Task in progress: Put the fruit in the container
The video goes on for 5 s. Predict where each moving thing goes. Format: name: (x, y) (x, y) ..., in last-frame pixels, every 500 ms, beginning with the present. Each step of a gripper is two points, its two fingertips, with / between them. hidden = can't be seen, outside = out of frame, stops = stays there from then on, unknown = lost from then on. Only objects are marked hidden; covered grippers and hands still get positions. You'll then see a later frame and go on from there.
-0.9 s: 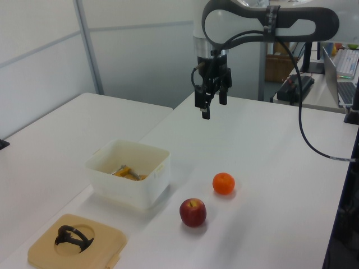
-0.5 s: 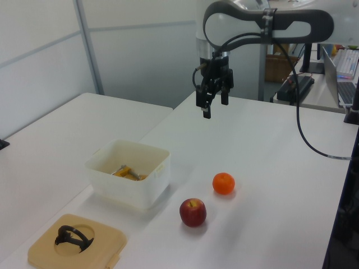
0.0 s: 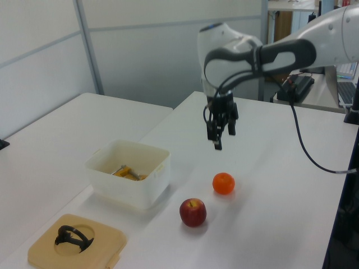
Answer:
orange: (223, 184) (223, 184) (222, 186) (200, 156) (167, 134) (137, 137) (150, 171) (147, 170) stops
red apple: (193, 212) (193, 212) (193, 212) (193, 212) (193, 212) (193, 212) (193, 212) (193, 212) (193, 212) (185, 199) (165, 164)
gripper: (232, 136)/(219, 150) (232, 168)/(220, 182) (229, 178)/(218, 193) (208, 153)/(197, 164) (170, 123)/(159, 134) (145, 132)/(134, 144) (162, 135)/(146, 150) (191, 173)/(181, 192) (198, 197)/(190, 217) (195, 197)/(188, 215) (172, 148)/(163, 165)

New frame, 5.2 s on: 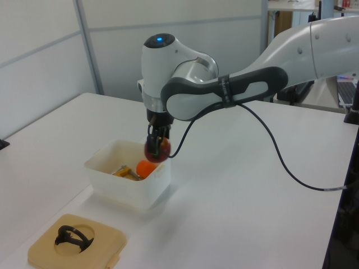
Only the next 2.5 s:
red apple: (158, 150) (141, 163) (135, 186) stops
gripper: (165, 140)/(156, 157) (149, 143)/(136, 159) (169, 138)/(153, 154) (202, 124)/(184, 140) (210, 119)/(193, 134) (211, 117)/(194, 131)

